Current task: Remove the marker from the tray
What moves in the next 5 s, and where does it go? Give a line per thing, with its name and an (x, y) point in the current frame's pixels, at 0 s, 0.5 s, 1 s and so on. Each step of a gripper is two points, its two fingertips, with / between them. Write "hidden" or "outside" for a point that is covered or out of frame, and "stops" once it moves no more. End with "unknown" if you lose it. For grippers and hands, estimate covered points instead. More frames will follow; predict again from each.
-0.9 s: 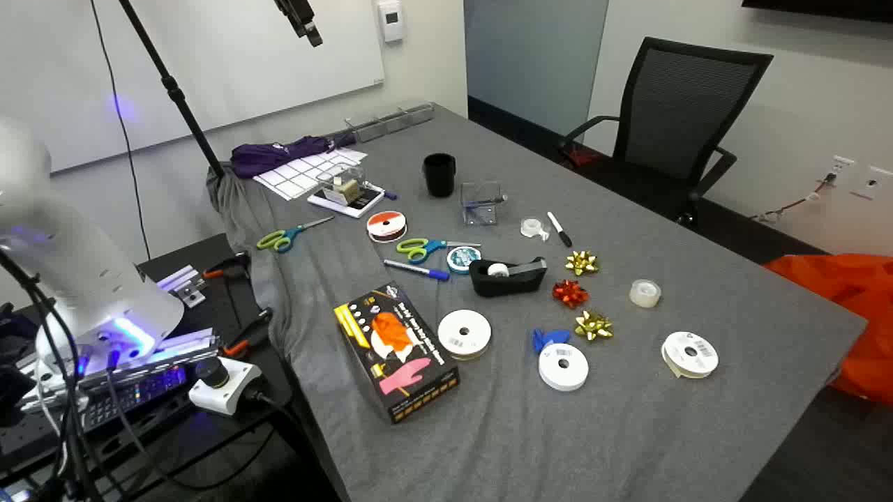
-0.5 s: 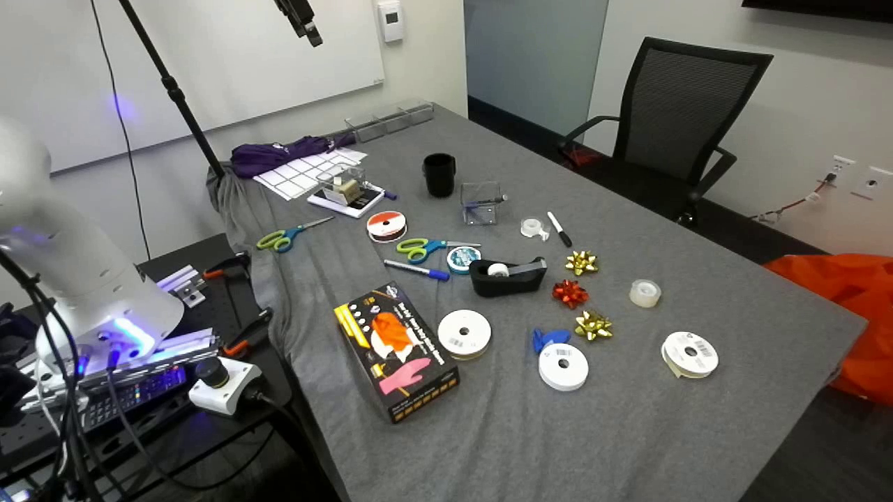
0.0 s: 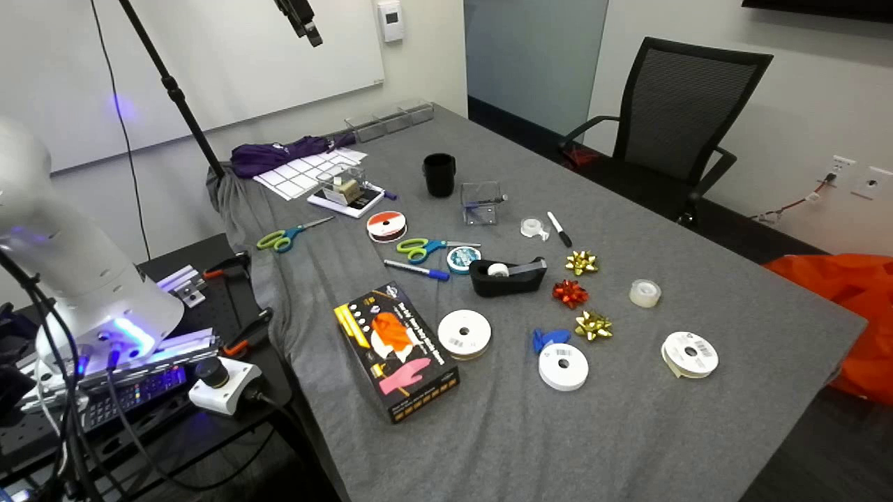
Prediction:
gripper: (319, 41)/(304, 33) (336, 51)/(332, 36) (377, 91)/(388, 73) (401, 112)/(421, 92) (403, 112)/(423, 92) (415, 137)/(437, 118) (431, 165)/(453, 145) (439, 188)/(463, 170) (448, 202)/(472, 185) (483, 201)/(508, 184) (503, 186)/(529, 169)

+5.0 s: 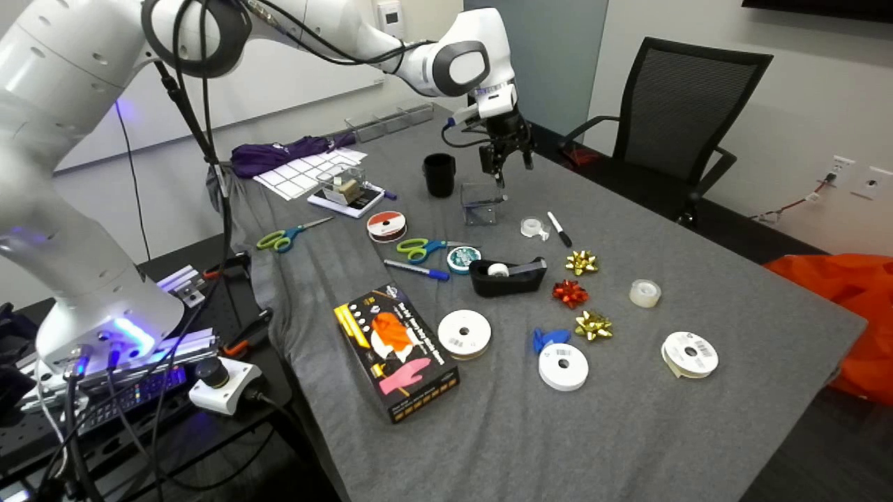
blue-capped marker: (486, 202) (486, 202) (486, 202) (486, 202) (486, 202) (486, 203) (484, 204) (484, 198) (475, 185) (453, 200) (424, 234)
gripper: (503, 186)/(529, 169) (509, 181)/(533, 165) (509, 181)/(532, 166) (503, 195)/(525, 179) (498, 206)/(517, 188) (494, 218)/(505, 206) (501, 217)/(504, 214) (507, 210)/(510, 207) (500, 193)/(503, 190) (482, 205)/(484, 201) (456, 243)/(457, 239)

